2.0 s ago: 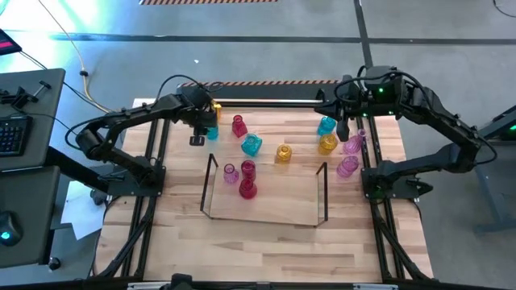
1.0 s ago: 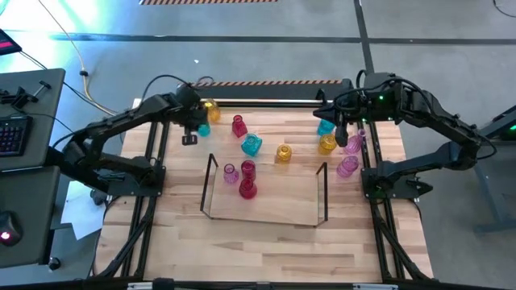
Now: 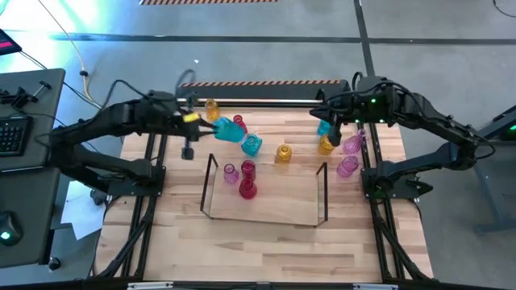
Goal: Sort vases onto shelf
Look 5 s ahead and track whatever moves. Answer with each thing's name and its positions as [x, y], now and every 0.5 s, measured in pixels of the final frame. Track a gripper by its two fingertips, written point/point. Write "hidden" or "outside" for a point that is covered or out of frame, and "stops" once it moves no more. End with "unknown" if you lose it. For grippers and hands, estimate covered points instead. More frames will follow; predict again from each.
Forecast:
teal glass vase: [228, 130] [261, 156] [273, 179] [276, 181] [274, 185] stops
robot's left gripper: [220, 130]/[220, 132] [257, 155]/[256, 157] [270, 177]/[269, 178] [272, 179]/[271, 180] [271, 182]/[270, 184] [272, 183]/[270, 185] [273, 182]/[270, 187] [276, 164]/[273, 169] [215, 122]/[215, 129] [186, 128]/[188, 134] [191, 139]/[193, 145]
robot's right gripper: [309, 113]/[309, 113] [316, 111]/[316, 111] [316, 110]/[316, 110] [316, 110]/[316, 110] [316, 110]/[316, 110] [316, 110]/[316, 110] [316, 110]/[316, 110] [317, 115]/[317, 115] [297, 144]/[297, 144] [262, 176]/[262, 176] [259, 180]/[259, 180]

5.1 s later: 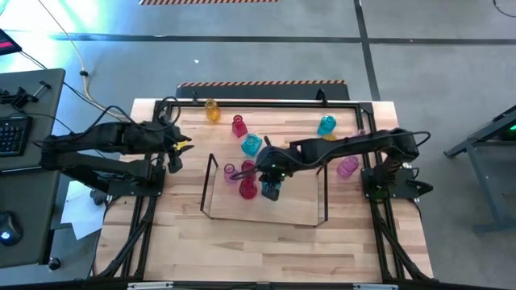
teal glass vase: [271, 184] [271, 185] [273, 185] [285, 188] [293, 192] [335, 206] [360, 210] hidden [360, 203] stops
robot's left gripper: [192, 140]/[194, 146] [194, 139]/[196, 145] [194, 139]/[196, 144] [194, 139]/[196, 144] [195, 139]/[196, 145] [195, 139]/[196, 145] [195, 141]/[196, 147] [200, 143]/[201, 149] [201, 143]/[202, 149] [210, 143]/[211, 148] [213, 145]/[214, 151]
robot's right gripper: [260, 180]/[260, 180] [263, 180]/[263, 180] [266, 182]/[266, 182] [276, 184]/[276, 184] [286, 185]/[286, 185] [282, 176]/[282, 176] [308, 166]/[308, 166] [338, 178]/[338, 178] [357, 193]/[357, 193] [379, 207]/[379, 207] [374, 205]/[374, 205]

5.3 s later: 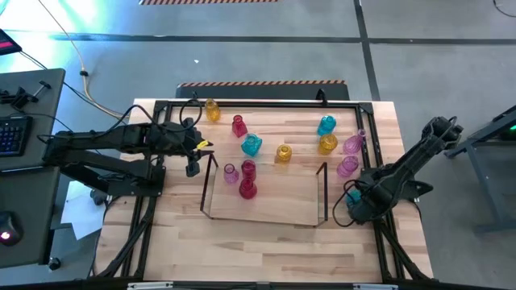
teal glass vase: [356, 201] [347, 205] [342, 203] [341, 203] [341, 203] [342, 203] [342, 205] [341, 202] [335, 181] [319, 171] [292, 182]
robot's right gripper: [373, 203]/[373, 203] [357, 211]/[357, 211] [352, 209]/[352, 209] [342, 205]/[348, 201] [338, 203]/[349, 192] [337, 211]/[346, 200] [340, 209]/[348, 200] [336, 207]/[345, 199] [335, 188]/[345, 178] [309, 178]/[318, 166] [278, 192]/[287, 181]

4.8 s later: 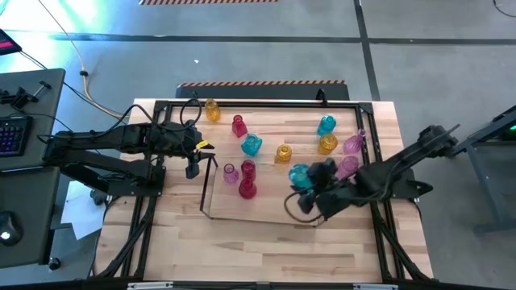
teal glass vase: [301, 176] [278, 193] [275, 192] [273, 192] [271, 192] [271, 194] stops
robot's right gripper: [290, 186]/[299, 174] [267, 197]/[278, 188] [263, 192]/[275, 185] [260, 193]/[271, 188] [259, 198]/[271, 190] [259, 199]/[271, 191] stops

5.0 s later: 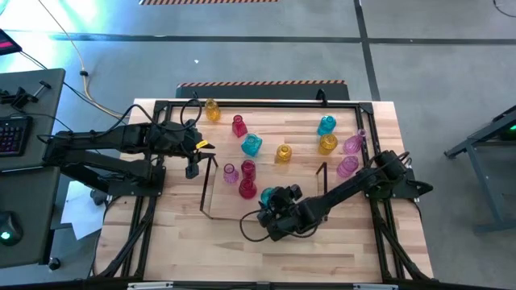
teal glass vase: [269, 197] hidden hidden hidden [274, 193] [280, 189] [287, 186] [294, 183] [298, 182] hidden hidden
robot's right gripper: [259, 202]/[273, 190] [261, 197]/[276, 183] [258, 196]/[267, 185] [255, 197]/[255, 197] [253, 201]/[253, 201] [260, 196]/[260, 196] [272, 193]/[272, 193] [284, 188]/[284, 188] [288, 186]/[288, 186] [279, 187]/[279, 187] [285, 181]/[285, 181]

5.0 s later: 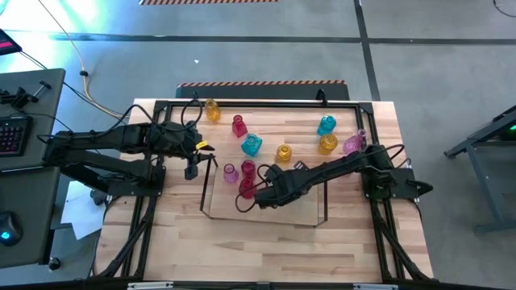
robot's left gripper: [215, 151]/[215, 157] [215, 151]/[215, 157] [215, 149]/[215, 155] [221, 143]/[221, 149] [223, 136]/[224, 141] [231, 95]/[234, 100] [205, 96]/[208, 99] [207, 98]/[209, 101] [204, 100]/[206, 104] [206, 104]/[206, 109] [211, 106]/[212, 112]
robot's right gripper: [285, 181]/[285, 181] [290, 180]/[290, 180] [287, 174]/[287, 174] [272, 130]/[272, 130] [283, 85]/[283, 85] [288, 97]/[288, 97] [277, 97]/[277, 97] [298, 81]/[298, 81] [301, 83]/[301, 83] [301, 83]/[301, 83] [301, 88]/[301, 88]

